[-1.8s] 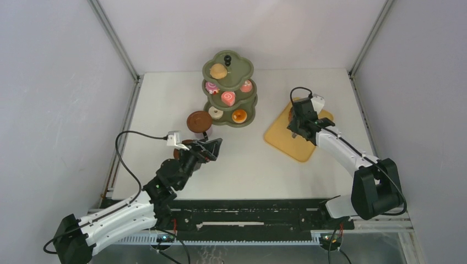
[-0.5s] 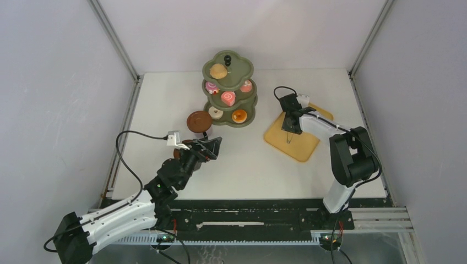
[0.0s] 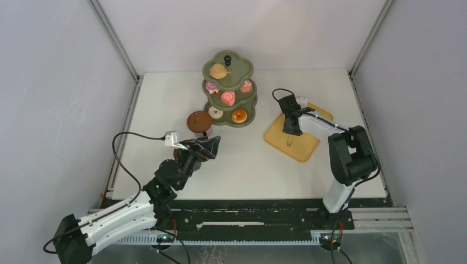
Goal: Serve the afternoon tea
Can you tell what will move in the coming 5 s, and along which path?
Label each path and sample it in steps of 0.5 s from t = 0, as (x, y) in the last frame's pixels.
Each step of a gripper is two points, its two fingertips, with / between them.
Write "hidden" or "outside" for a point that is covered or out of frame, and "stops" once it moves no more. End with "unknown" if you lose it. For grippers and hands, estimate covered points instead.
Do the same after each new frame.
orange-brown bread pastry: hidden hidden hidden (253, 56) (244, 54) (243, 56) (243, 58) (242, 59) (241, 62) stops
black-tipped metal tongs: (293, 127) (294, 121) (275, 102) (255, 83) (246, 77) stops
right gripper: (287, 132)/(296, 133) (288, 127)/(297, 128) (269, 109)/(278, 110) (251, 91)/(259, 91) (242, 85)/(251, 85) stops

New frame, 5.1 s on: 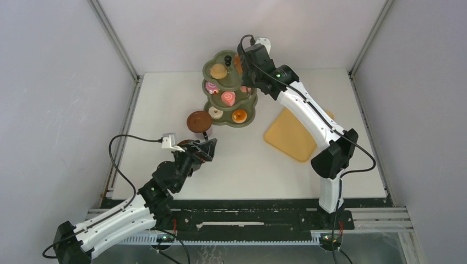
black-tipped metal tongs: (248, 76) (260, 79) (293, 115) (293, 127) (293, 131) (293, 131) (293, 130) (293, 130) (294, 129) (295, 128) (298, 124)
left gripper: (217, 139)/(212, 160) (217, 139)/(212, 160) (215, 139)/(209, 160) (210, 139)/(207, 160) stops
right gripper: (243, 83)/(254, 83) (255, 88)/(265, 89) (286, 121)/(297, 123) (285, 131)/(294, 135) (282, 134)/(293, 139) (278, 138)/(289, 143) (274, 143)/(285, 148) (274, 149)/(284, 154) (279, 155)/(286, 161) (287, 155)/(293, 161) (295, 152)/(300, 160)

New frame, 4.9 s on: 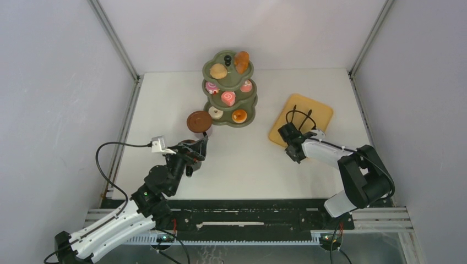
black-tipped metal tongs: (297, 125) (300, 120) (301, 110) (300, 104) (299, 99) stops
yellow tray: (301, 124) (302, 119) (303, 109) (303, 102) (303, 97) stops
left gripper: (207, 137)/(204, 160) (208, 137)/(205, 159) (209, 136)/(206, 158) (210, 136)/(208, 157) (211, 136)/(209, 157) (205, 133)/(203, 153) (198, 133)/(196, 153) (191, 133)/(189, 155) (187, 133)/(185, 155) stops
right gripper: (293, 153)/(298, 161) (301, 148)/(305, 156) (303, 135)/(307, 142) (308, 127)/(312, 134) (310, 119)/(314, 126) (303, 113)/(312, 123) (274, 116)/(281, 125) (240, 121)/(245, 128) (217, 122)/(221, 128) (210, 119)/(215, 126) (208, 120)/(213, 126)

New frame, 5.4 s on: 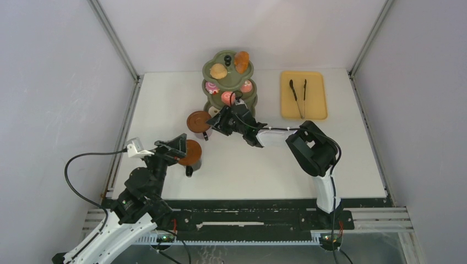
round brown saucer: (199, 122) (198, 122) (197, 121) (196, 120) (199, 124) (203, 127) (206, 130) (226, 139) (244, 146) (251, 148) (251, 151)
left gripper: (185, 133)/(185, 155) (185, 133)/(185, 155) (185, 133)/(184, 155) (185, 133)/(184, 155) (185, 133)/(185, 155) (186, 133)/(185, 155) (187, 133)/(186, 155) (189, 132)/(188, 153) (191, 130)/(191, 152) stops
right gripper: (207, 121)/(211, 128) (204, 120)/(209, 126) (204, 121)/(208, 125) (204, 122)/(207, 125) (208, 125)/(210, 128) (212, 128)/(214, 131) (217, 131)/(218, 134) (235, 140)/(237, 143) (252, 147)/(254, 150) (259, 150)/(261, 152) (261, 153)/(264, 158)

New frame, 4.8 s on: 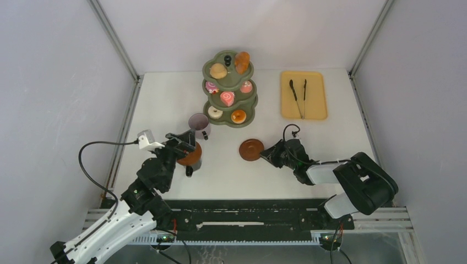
left gripper: (194, 130)/(194, 151) (193, 131)/(193, 151) (190, 132)/(191, 152) (188, 133)/(189, 153) (185, 135)/(188, 153) stops
right gripper: (260, 152)/(261, 155) (250, 152)/(253, 158) (230, 150)/(235, 156) (211, 149)/(217, 155) (203, 152)/(209, 157) (204, 153)/(209, 159) (202, 152)/(208, 159) (200, 152)/(206, 158) (195, 152)/(202, 158) (194, 153)/(200, 158) (194, 152)/(197, 155)

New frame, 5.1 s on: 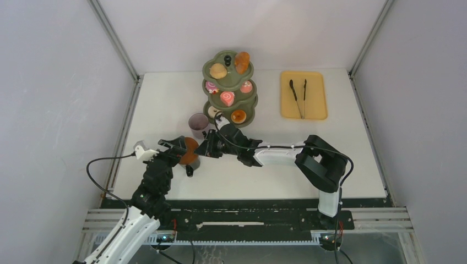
round brown saucer: (187, 151) (188, 151) (191, 150) (208, 147) (243, 138) (270, 140) (281, 144) (280, 145) stops
right gripper: (194, 151)/(196, 154) (195, 151)/(197, 154) (199, 150)/(201, 153) (216, 145)/(217, 147) (250, 138)/(251, 140) (277, 142)/(278, 144) (287, 147)/(288, 150) (285, 148)/(286, 153) (282, 150)/(284, 158) (275, 150)/(279, 159) (268, 149)/(273, 158)

